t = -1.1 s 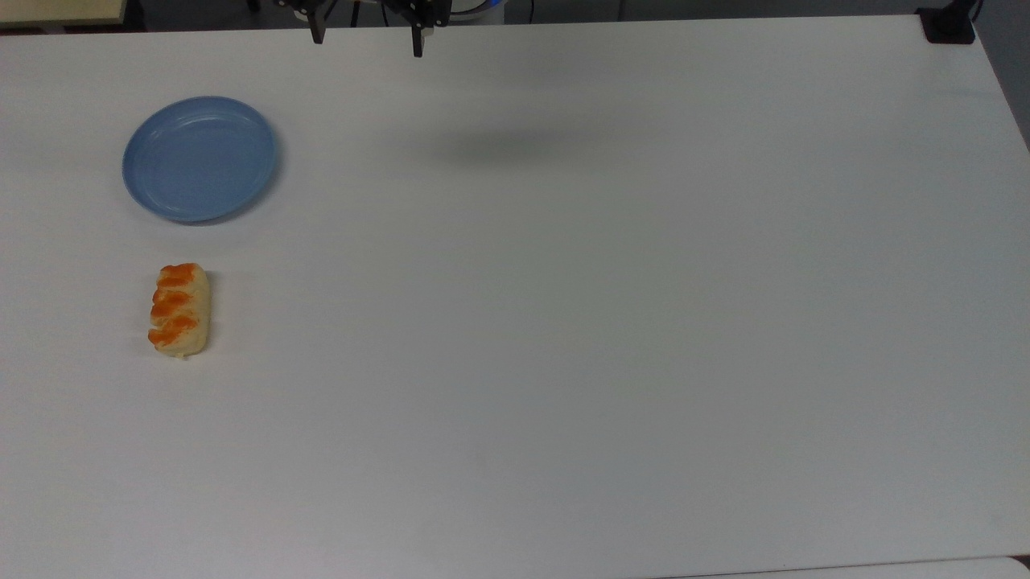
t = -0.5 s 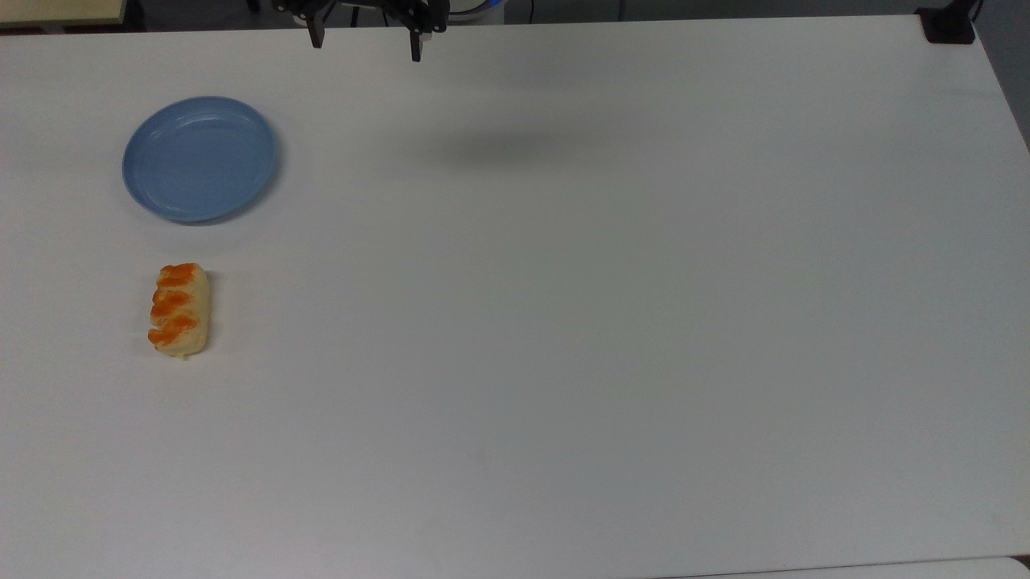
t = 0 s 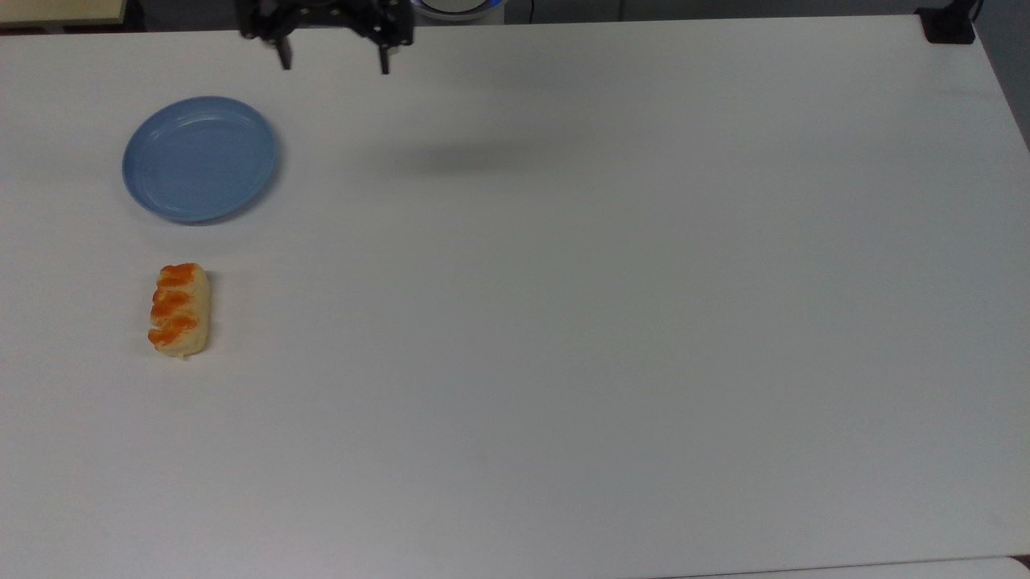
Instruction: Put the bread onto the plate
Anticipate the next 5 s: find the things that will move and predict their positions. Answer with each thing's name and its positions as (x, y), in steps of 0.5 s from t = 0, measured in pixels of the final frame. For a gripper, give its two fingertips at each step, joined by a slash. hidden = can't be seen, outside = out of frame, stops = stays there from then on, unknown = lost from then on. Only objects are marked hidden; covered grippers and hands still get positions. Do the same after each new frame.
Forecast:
bread: (180, 310) (180, 310) (180, 310) (180, 310) (180, 310) (174, 310) (160, 296) (125, 205) (170, 161) (198, 158) (204, 161)
gripper: (294, 62)/(383, 67) (160, 155)/(245, 163) (104, 235)/(180, 248) (119, 265)/(193, 277) (131, 283)/(204, 294) (146, 317)/(199, 327) (142, 314)/(179, 320) (106, 212)/(140, 212) (155, 166)/(186, 164) (184, 168)/(214, 168) (186, 169)/(223, 170)

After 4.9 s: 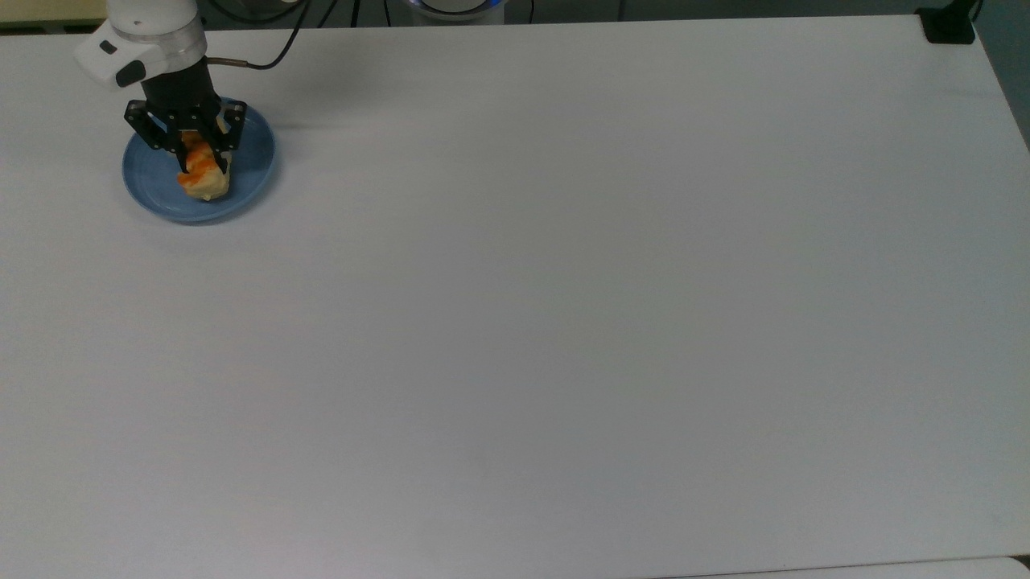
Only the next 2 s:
gripper: (189, 170)/(220, 170) (164, 164)/(225, 166) (155, 147)/(231, 147) (239, 126)/(324, 129) (330, 49)/(421, 52)

